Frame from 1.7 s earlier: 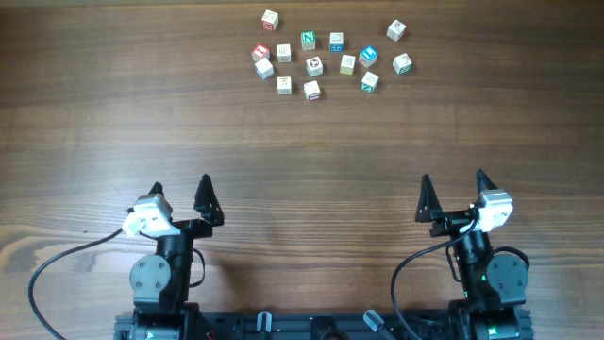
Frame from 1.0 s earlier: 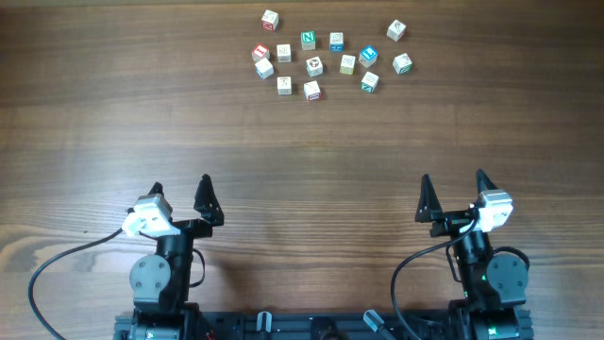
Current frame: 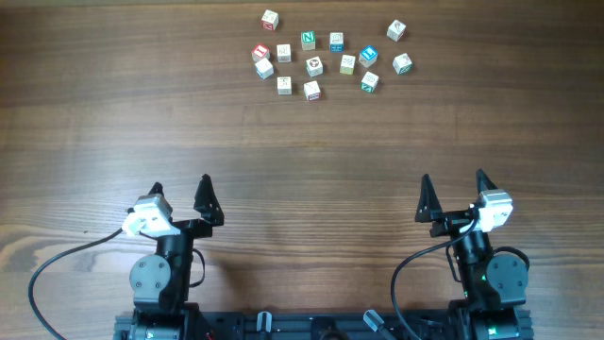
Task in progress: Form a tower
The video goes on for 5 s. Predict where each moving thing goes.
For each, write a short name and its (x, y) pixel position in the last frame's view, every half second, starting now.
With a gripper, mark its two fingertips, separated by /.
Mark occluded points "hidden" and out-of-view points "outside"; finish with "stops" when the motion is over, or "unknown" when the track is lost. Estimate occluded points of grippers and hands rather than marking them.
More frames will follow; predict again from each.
robot's left gripper: (160, 184)/(205, 176) (162, 183)/(207, 176) (160, 164)/(208, 161) (200, 95)/(251, 100) (261, 73)/(305, 82) (269, 66)/(309, 68) (278, 84)/(294, 81) (276, 58)/(288, 56) (343, 141)/(353, 142) (339, 145)/(349, 144) (325, 149)/(340, 147)

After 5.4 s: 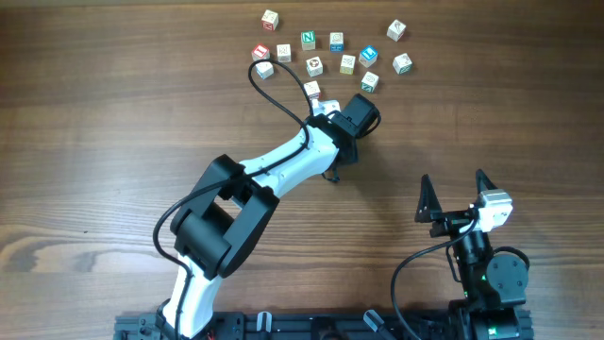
robot's left gripper: (322, 152)/(338, 150) (322, 153)/(336, 152) (316, 149)/(345, 150) (281, 47)/(319, 45) (300, 90)/(328, 84) (303, 93)/(327, 89) (307, 90)/(315, 88) (307, 90)/(317, 89) (338, 129)/(347, 129) (358, 150)/(367, 150) (347, 150)/(355, 150)

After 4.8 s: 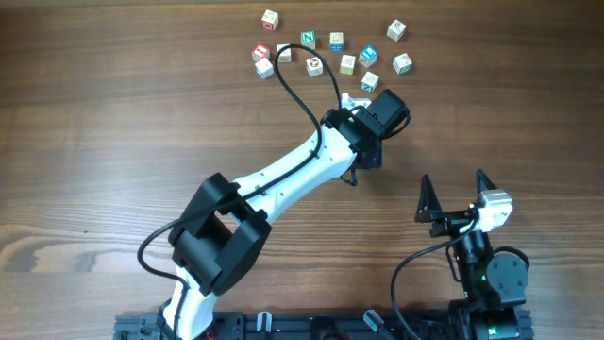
robot's left gripper: (350, 153)/(359, 153) (334, 147)/(343, 146) (326, 145)/(337, 143) (324, 148)/(338, 146) (316, 148)/(346, 145) (315, 154)/(342, 151) stops

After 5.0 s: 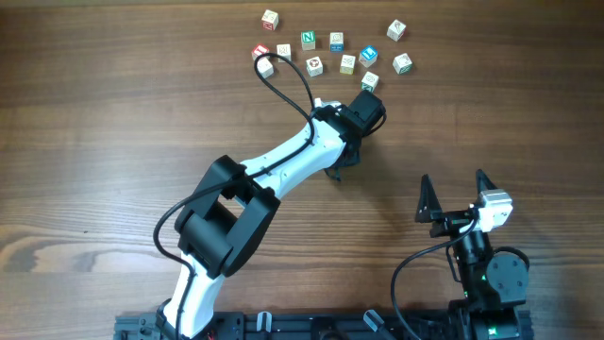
robot's left gripper: (319, 156)/(339, 153) (323, 157)/(336, 156) (319, 158)/(340, 156) (315, 159)/(344, 156) (322, 158)/(337, 156) (323, 158)/(336, 156) (325, 157)/(337, 156) (325, 156)/(339, 157) (313, 156)/(353, 157) (306, 129)/(350, 127) (361, 99)/(361, 99)

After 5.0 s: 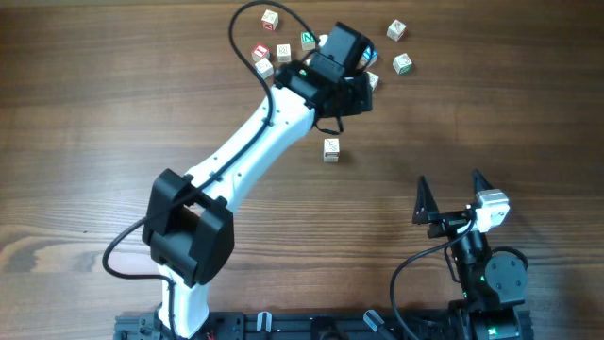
robot's left gripper: (361, 99)/(361, 99) (356, 108)/(356, 108) (322, 109)/(322, 109) (300, 118)/(300, 118) (287, 136)/(287, 136) (289, 76)/(316, 59) (295, 68)/(323, 61) (299, 61)/(328, 54) (305, 68)/(321, 65) (302, 59)/(314, 57) (337, 118)/(348, 119)

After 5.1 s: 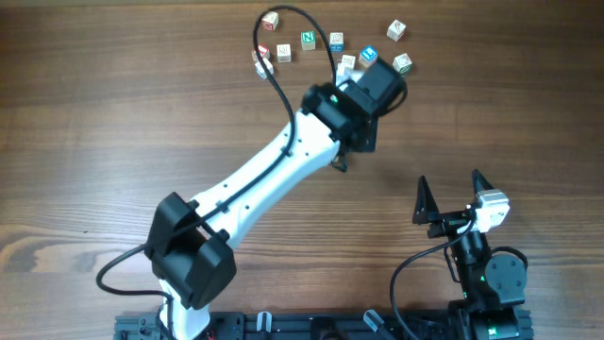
robot's left gripper: (341, 131)/(352, 133) (335, 138)/(345, 137) (328, 112)/(340, 110) (333, 141)/(344, 141) (332, 141)/(344, 141) (324, 138)/(340, 137) (320, 139)/(346, 137) (299, 141)/(343, 136) (197, 72)/(245, 47) (124, 70)/(165, 31) (120, 83)/(161, 44)
robot's right gripper: (422, 177)/(471, 170) (422, 177)/(471, 170) (422, 177)/(471, 170) (422, 177)/(471, 170) (422, 177)/(471, 170) (422, 177)/(471, 170) (422, 177)/(471, 170) (422, 177)/(471, 170) (420, 177)/(467, 169) (399, 166)/(427, 177) (339, 112)/(383, 120)

